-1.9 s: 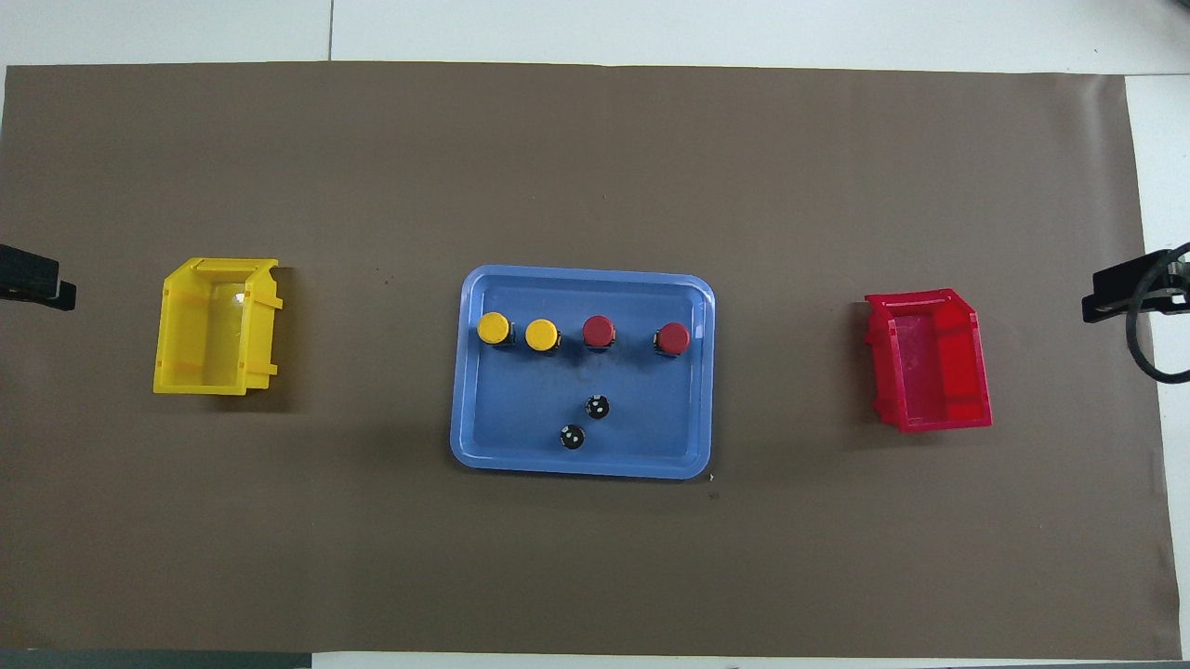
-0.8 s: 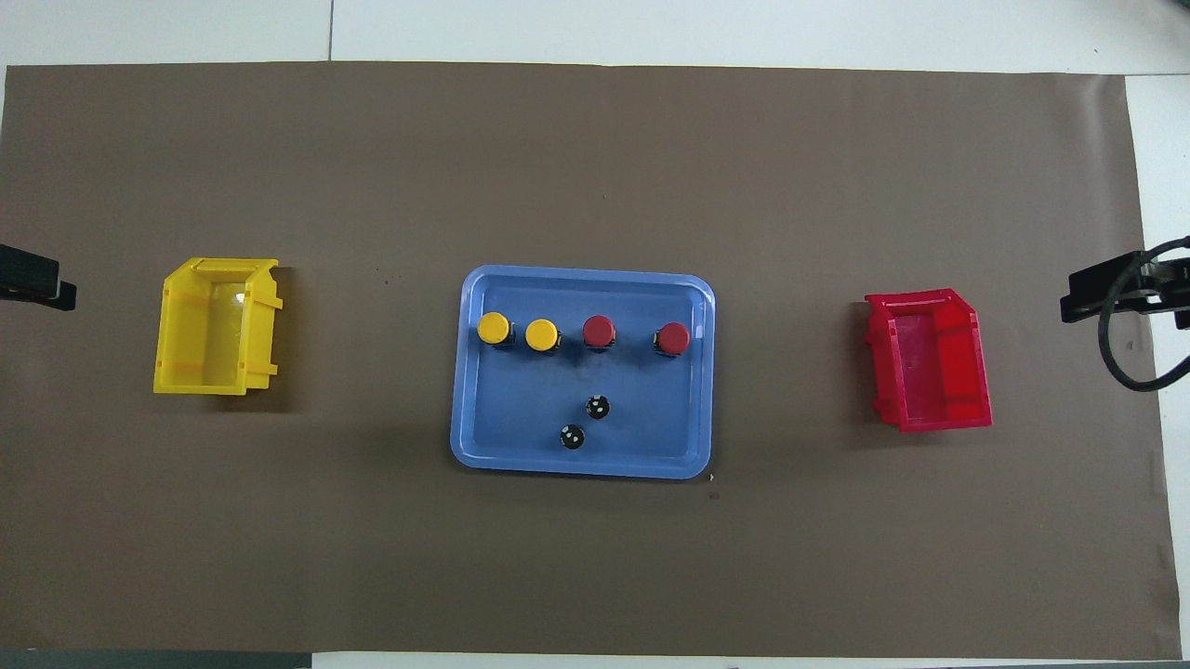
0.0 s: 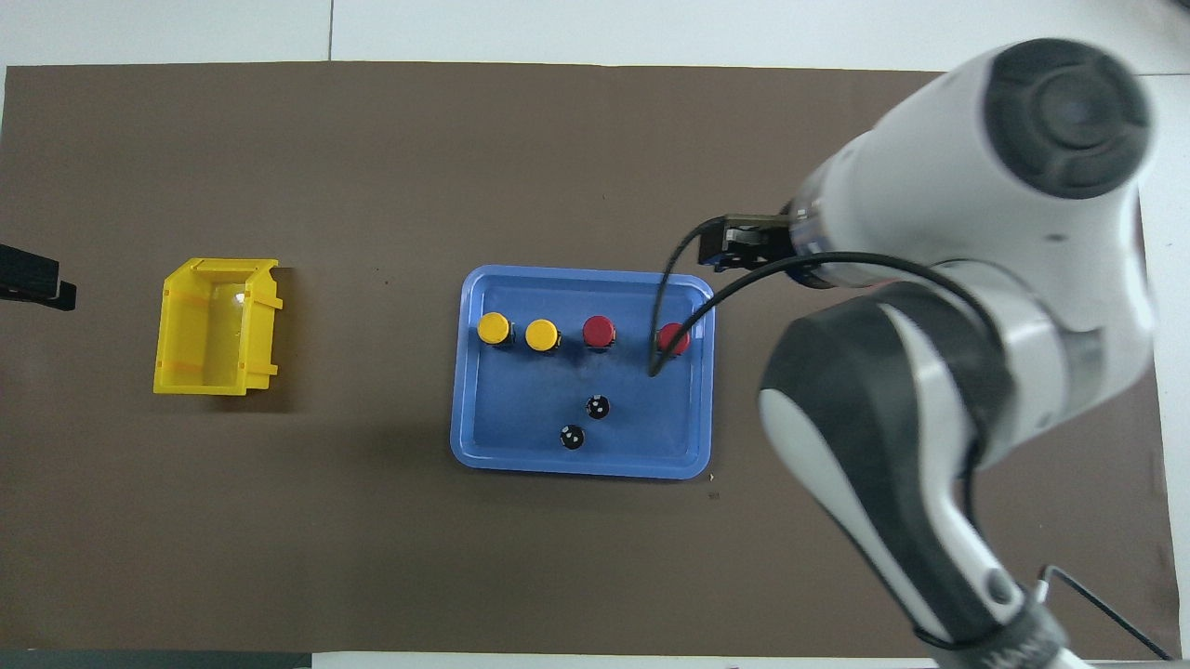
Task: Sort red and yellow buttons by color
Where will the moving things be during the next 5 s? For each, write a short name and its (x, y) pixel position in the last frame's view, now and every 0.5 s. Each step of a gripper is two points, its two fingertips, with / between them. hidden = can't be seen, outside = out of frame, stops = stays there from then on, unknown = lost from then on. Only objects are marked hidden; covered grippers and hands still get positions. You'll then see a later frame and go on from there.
robot's left gripper: (55, 295)/outside (57, 296)/outside (86, 297)/outside (86, 305)/outside (65, 306)/outside (40, 308)/outside (49, 308)/outside (158, 285)/(53, 273) (412, 299)/(335, 300) (490, 306)/(434, 310) (507, 319)/(453, 324)
robot's right gripper: (815, 267)/(724, 259) (702, 307)/(632, 303) (706, 328)/(647, 327) (701, 332)/(654, 332) (691, 332)/(661, 333) (802, 294)/(767, 298) (966, 358)/(931, 365) (996, 369)/(963, 375) (967, 381)/(937, 386) (952, 386)/(922, 392) (969, 377)/(916, 387)

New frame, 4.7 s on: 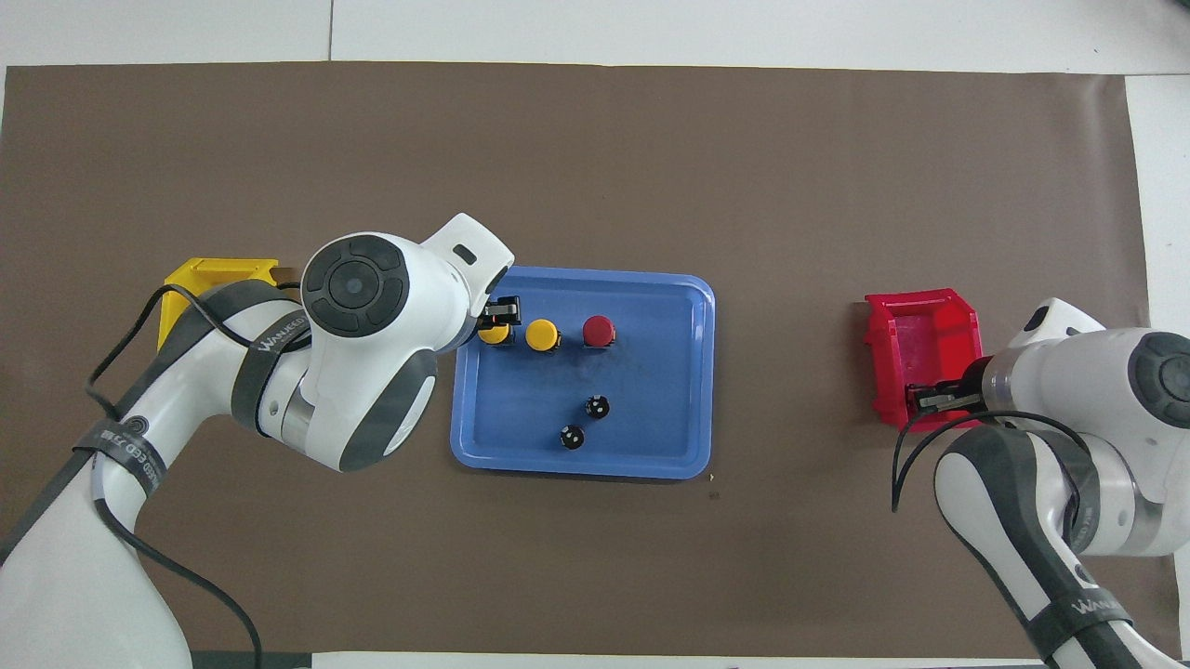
yellow button: (495, 329) hidden hidden hidden (309, 299) (235, 302) (199, 314) (209, 337) stops
robot's left gripper: (499, 312)/(445, 317) (510, 319)/(458, 324) (509, 321)/(461, 325) (502, 325)/(473, 327) (352, 291)/(314, 295) (189, 291)/(151, 292) (186, 301)/(152, 302) (211, 332)/(179, 331) (206, 341)/(175, 340) stops
robot's right gripper: (952, 387)/(920, 393) (991, 351)/(932, 363) (1070, 313)/(991, 329) (1080, 310)/(981, 326) (1065, 306)/(966, 314) (796, 272)/(706, 266) (660, 285)/(589, 280) (635, 303)/(583, 302) (626, 316)/(577, 316) (622, 322)/(577, 323) (615, 323)/(585, 323)

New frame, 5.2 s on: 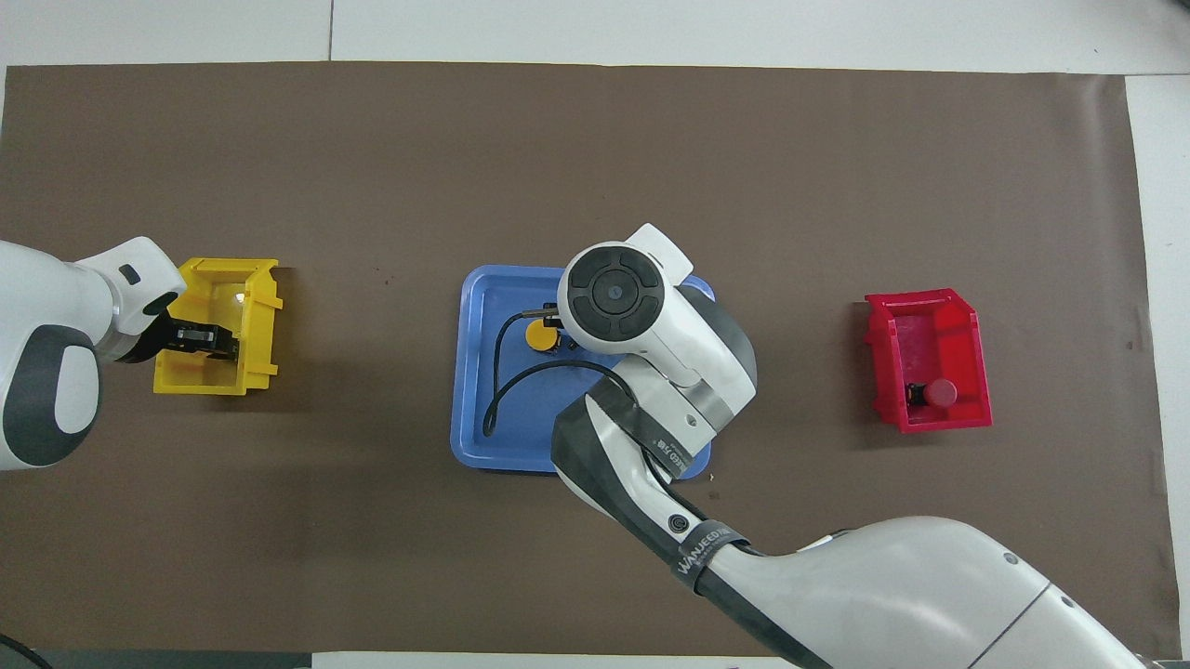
yellow button: (543, 336) (543, 336) (543, 336) hidden hidden hidden hidden (266, 258) (209, 261) (207, 278) (220, 293)
robot's left gripper: (218, 341)/(173, 338) (164, 310)/(91, 304) (404, 296)/(317, 301) (566, 324)/(493, 329) (572, 328)/(514, 333) (556, 327)/(526, 330) (539, 322)/(507, 326) (302, 248)/(266, 253) (190, 245)/(154, 249) (203, 266)/(171, 271) (227, 284)/(195, 289)
robot's right gripper: (619, 316)/(589, 316) (819, 275)/(782, 276) (959, 292)/(924, 297) (967, 307)/(934, 312) (947, 318)/(916, 323) (936, 329)/(906, 333) (944, 332)/(910, 337) (997, 299)/(932, 309) (1124, 274)/(1028, 286) outside/(1108, 300) outside/(1131, 302)

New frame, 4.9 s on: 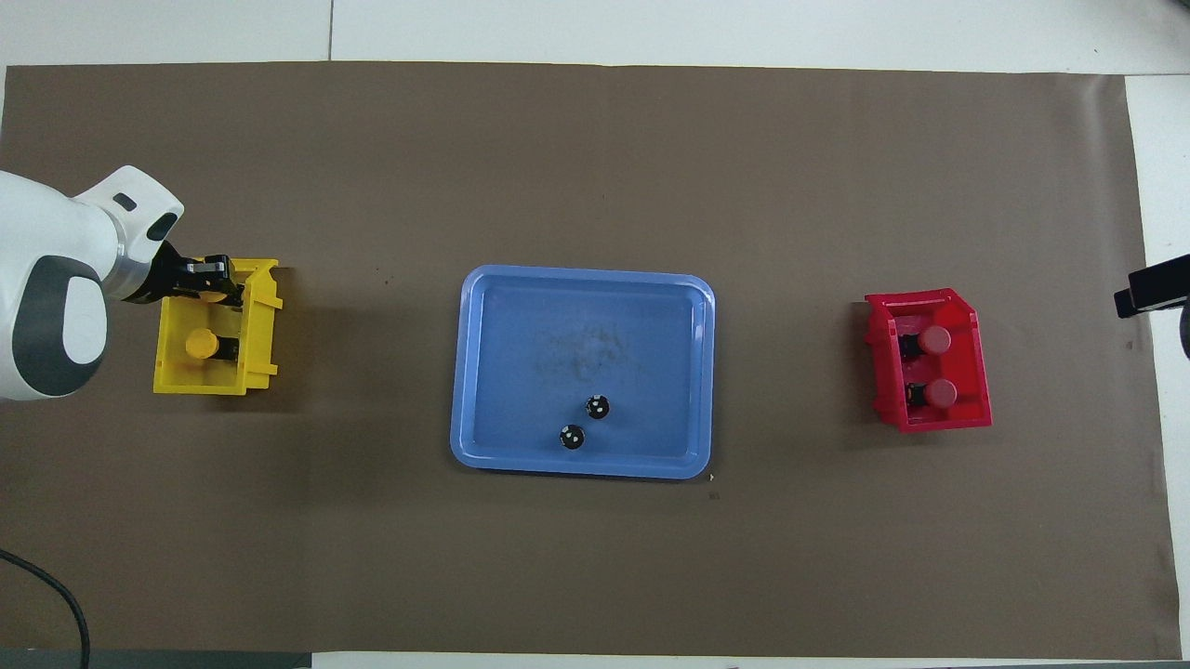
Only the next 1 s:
robot's left gripper: (223, 282)/(192, 287) (231, 271)/(161, 280) (163, 250)/(72, 256)

